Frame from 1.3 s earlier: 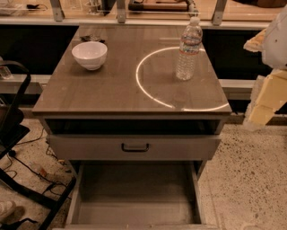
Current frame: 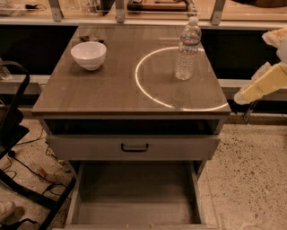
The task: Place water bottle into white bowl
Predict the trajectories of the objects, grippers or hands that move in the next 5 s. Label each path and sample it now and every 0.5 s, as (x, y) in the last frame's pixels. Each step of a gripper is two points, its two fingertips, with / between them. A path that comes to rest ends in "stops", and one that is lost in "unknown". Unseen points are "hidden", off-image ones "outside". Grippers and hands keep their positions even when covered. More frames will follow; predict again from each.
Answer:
clear plastic water bottle: (188, 50) (189, 50) (189, 50) (189, 50) (188, 50) (189, 50) (188, 50) (186, 50) (184, 49) (176, 38) (162, 19)
robot gripper: (237, 99)/(264, 37) (228, 81)/(264, 27) (223, 75)/(261, 23) (214, 72)/(252, 24) (187, 62)/(224, 28) (177, 53)/(207, 30) (170, 47)/(191, 32) (172, 44)/(185, 35) (172, 44)/(182, 36) (164, 31)/(174, 24) (151, 11)/(161, 4)

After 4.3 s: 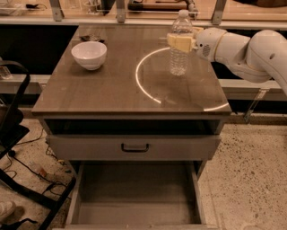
clear plastic water bottle: (181, 44) (167, 25) (148, 11) (126, 2) (104, 4) (95, 10) (88, 18) (85, 24) (84, 28) (84, 31) (84, 32)
robot gripper: (169, 38)/(178, 31) (155, 18)/(166, 11) (137, 5)/(148, 2) (116, 0)/(126, 0) (91, 0)/(102, 0) (79, 6)/(91, 2) (72, 13)/(84, 7) (69, 18)/(81, 13) (70, 23)/(82, 17) (71, 26)/(83, 20) (71, 27)/(83, 21)

